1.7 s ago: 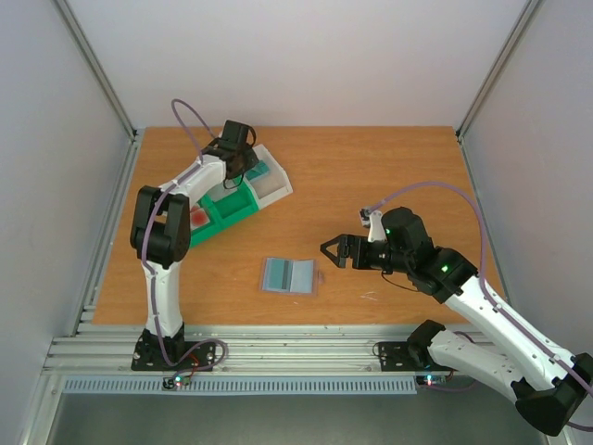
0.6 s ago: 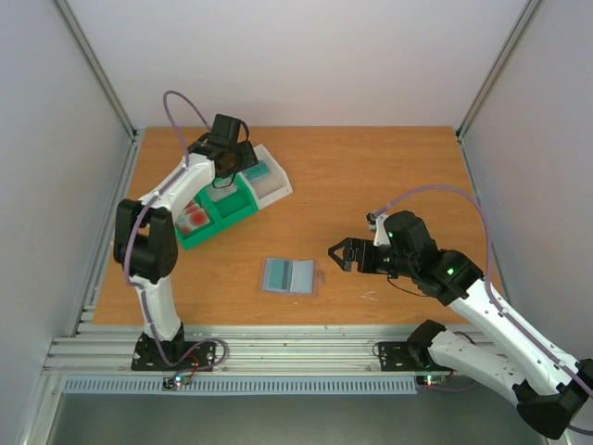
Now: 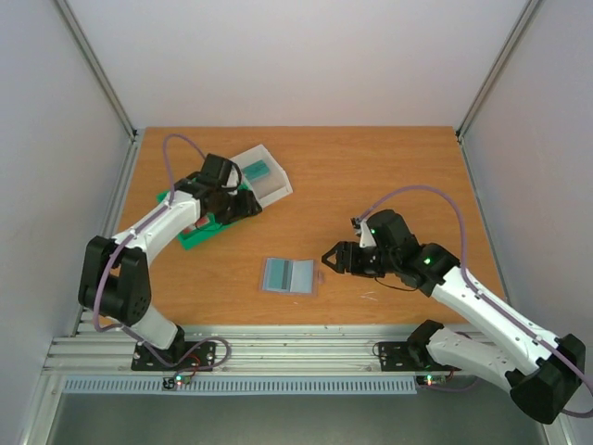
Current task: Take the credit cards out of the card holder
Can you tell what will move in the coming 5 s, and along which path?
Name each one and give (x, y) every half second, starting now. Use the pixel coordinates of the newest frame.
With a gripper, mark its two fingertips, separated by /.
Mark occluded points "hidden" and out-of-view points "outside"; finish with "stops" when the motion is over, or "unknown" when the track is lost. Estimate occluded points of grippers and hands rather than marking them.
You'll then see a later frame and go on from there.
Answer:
robot's left gripper: (244, 215)/(261, 210) (259, 250)/(271, 246) (264, 260)/(272, 257) (265, 268)/(272, 266) (265, 272)/(271, 270) (264, 270)/(272, 266) (268, 263)/(278, 258) (274, 264)/(281, 259) (276, 265)/(282, 260) (281, 265)/(287, 261) (285, 268)/(292, 263)
robot's right gripper: (323, 259)/(341, 262) (314, 265)/(322, 267) (299, 271)/(304, 273) (292, 273)/(297, 274) (289, 274)/(292, 275) (291, 276)/(292, 276) (292, 277)/(293, 277) (292, 277)/(293, 277) (292, 277)/(293, 277) (294, 276)/(296, 276) (307, 269)/(310, 269)

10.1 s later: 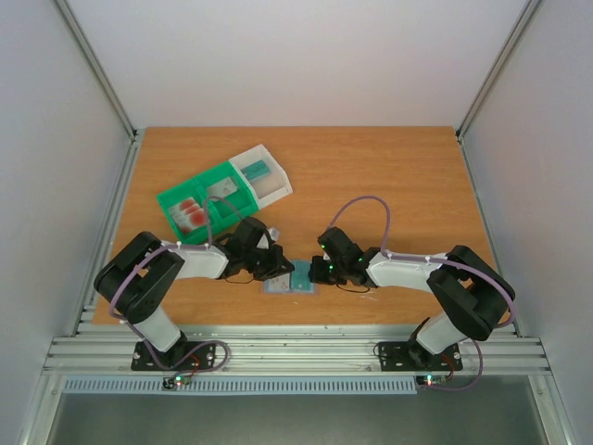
teal VIP card: (301, 275) (300, 275) (290, 275) (283, 273) (290, 279) (296, 290) (297, 296) (294, 290) (294, 261) (298, 236) (301, 233)
robot's left gripper: (294, 268)/(294, 268) (292, 269)/(292, 269) (283, 266)/(283, 266) (274, 265)/(274, 265) (284, 268)/(284, 268) (292, 281)/(292, 281) (294, 284)/(294, 284) (290, 264)/(300, 265) (264, 244)/(283, 242) (275, 246)/(284, 239) (288, 239)/(290, 236)
robot's right gripper: (310, 274)/(310, 274) (311, 274)/(311, 274) (311, 274)/(311, 274) (312, 274)/(315, 274) (306, 275)/(314, 271) (302, 281)/(315, 272) (306, 282)/(307, 281) (302, 278)/(302, 278) (305, 250)/(305, 250) (314, 230)/(314, 230) (319, 228)/(319, 228)

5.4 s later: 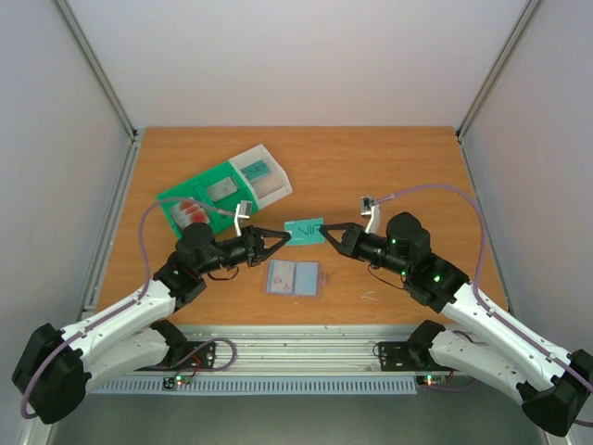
teal VIP card: (304, 232) (295, 230) (282, 222) (259, 188) (255, 173) stops
robot's left gripper: (289, 236)/(289, 236) (285, 240)/(285, 240) (271, 224)/(271, 224) (251, 188)/(251, 188) (246, 171)/(246, 171) (249, 161)/(249, 161) (249, 167)/(249, 167) (246, 169)/(247, 168) (245, 168)/(249, 166) (246, 168)/(252, 163) (235, 161)/(257, 150)
robot's right gripper: (321, 229)/(321, 229) (318, 234)/(330, 237) (321, 246)/(343, 248) (320, 248)/(344, 249) (318, 246)/(343, 247) (321, 247)/(347, 249) (325, 247)/(351, 248) (326, 247)/(353, 248) (325, 247)/(352, 248) (325, 245)/(352, 247) (323, 252)/(352, 254)

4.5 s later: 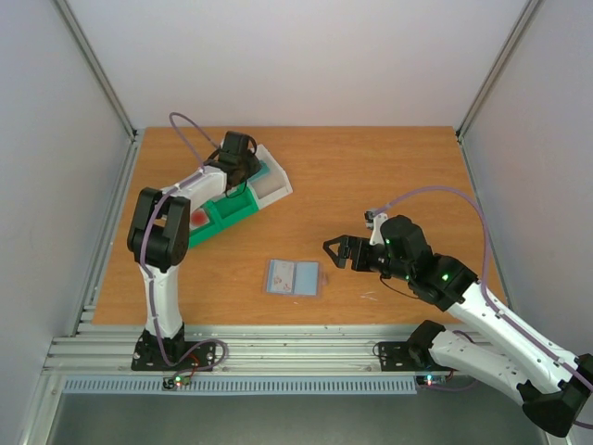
robot's left gripper: (246, 168)/(253, 163) (235, 162)/(257, 151) (237, 216)/(255, 210) (251, 256)/(264, 253) (266, 268)/(271, 266) (273, 271)/(273, 271) stops
robot's right gripper: (325, 245)/(352, 247) (323, 252)/(352, 254) (321, 257)/(332, 258) (304, 261)/(310, 263) (295, 273)/(299, 274) (293, 276)/(295, 276) stops

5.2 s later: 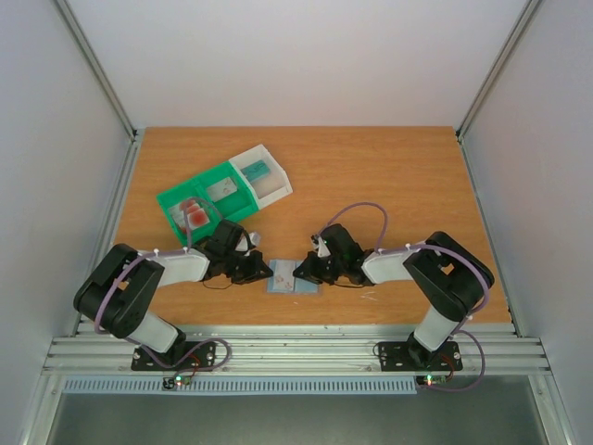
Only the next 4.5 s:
white patterned card: (284, 275) (288, 274) (288, 273) (288, 273) (289, 274) (291, 274) (291, 274) (292, 275) (297, 275) (312, 274)
robot's right gripper: (294, 273)/(294, 273) (298, 271)/(298, 271) (301, 270)/(302, 271) (296, 272)/(297, 273) (299, 273)/(299, 273) (303, 273)/(304, 274) (297, 273)/(297, 273) (299, 272)/(299, 272) (304, 272)/(304, 272) (318, 271)/(318, 271)

